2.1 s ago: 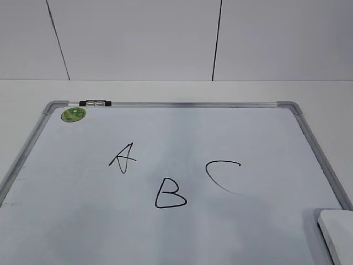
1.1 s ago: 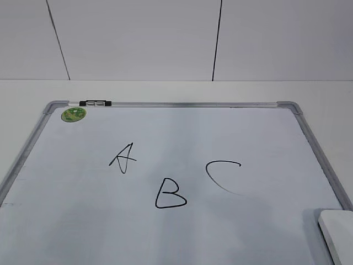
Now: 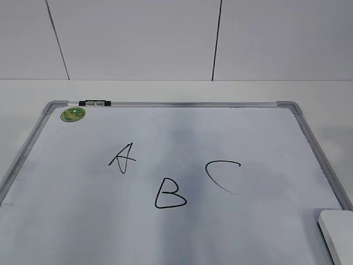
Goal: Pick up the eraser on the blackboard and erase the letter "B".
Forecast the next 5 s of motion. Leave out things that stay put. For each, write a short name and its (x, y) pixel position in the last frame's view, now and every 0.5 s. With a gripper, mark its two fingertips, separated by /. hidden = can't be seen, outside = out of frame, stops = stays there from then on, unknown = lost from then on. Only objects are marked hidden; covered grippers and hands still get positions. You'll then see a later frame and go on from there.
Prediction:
robot's left gripper: outside outside outside/(18, 154) (4, 169)/(33, 169) (13, 164)/(41, 164) (21, 155)/(46, 155) (24, 166)/(47, 166) (29, 167)/(37, 167) stops

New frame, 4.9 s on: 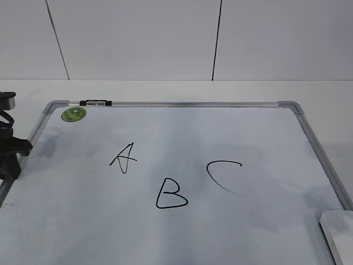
white board eraser: (345, 243) (345, 243) (345, 243) (345, 243) (345, 243) (345, 242) (332, 223) (319, 204) (299, 190) (254, 193) (209, 195)
robot's right gripper: outside outside (343, 262)/outside (336, 259)/outside (333, 262)/outside (336, 263)/outside outside (308, 190)/(341, 193) (266, 189)/(298, 187) (201, 176)/(229, 167) (174, 202)/(200, 185)

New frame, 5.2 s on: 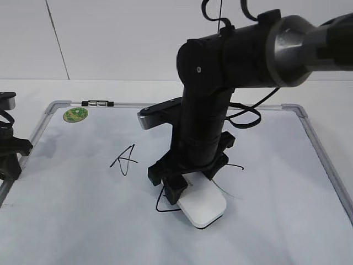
white board eraser: (194, 196) (188, 195) (179, 196) (161, 217) (171, 205) (182, 192) (173, 201) (190, 185) (195, 125) (199, 119) (199, 135)
robot's right gripper: (172, 200)/(198, 184) (169, 197)/(193, 180) (161, 202)/(185, 185) (138, 230)/(162, 205) (163, 202)/(185, 181) (173, 193)/(195, 174) (154, 211)/(176, 188) (174, 192)/(195, 173) (174, 127)/(199, 113) (186, 104)/(215, 96) (177, 157)/(202, 146)

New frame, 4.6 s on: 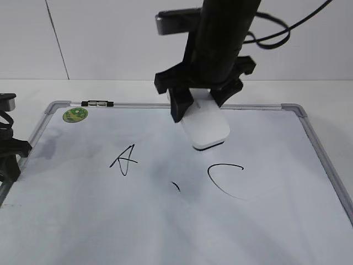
white board eraser: (200, 118) (199, 139) (197, 161) (196, 182) (182, 192) (188, 186) (199, 176) (216, 153) (261, 141) (305, 156) (323, 165)
robot's right gripper: (178, 117)/(207, 109) (179, 166)/(204, 154) (174, 180)/(199, 166) (176, 187)/(200, 172) (154, 207)/(180, 187) (173, 191)/(195, 171) (183, 181)/(205, 163) (190, 151)/(215, 138) (235, 135)/(264, 128) (289, 163)/(322, 160) (298, 158)/(329, 158)

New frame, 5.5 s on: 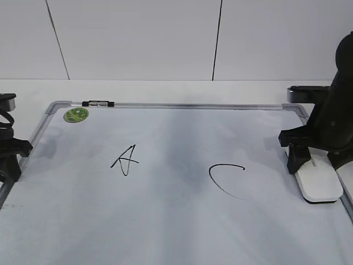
robot's left gripper: (29, 170)/(37, 170) (29, 170)/(37, 170) (30, 170)/(38, 170) (30, 170)/(38, 170) (30, 170)/(38, 170) (24, 172)/(45, 171) (22, 151)/(52, 151) outside/(21, 46) outside stops
robot's right gripper: (294, 171)/(324, 170) (294, 172)/(324, 171) (296, 173)/(326, 171) (300, 173)/(333, 170) (295, 169)/(329, 167) (296, 154)/(331, 151) (302, 126)/(338, 123) (330, 38)/outside outside stops

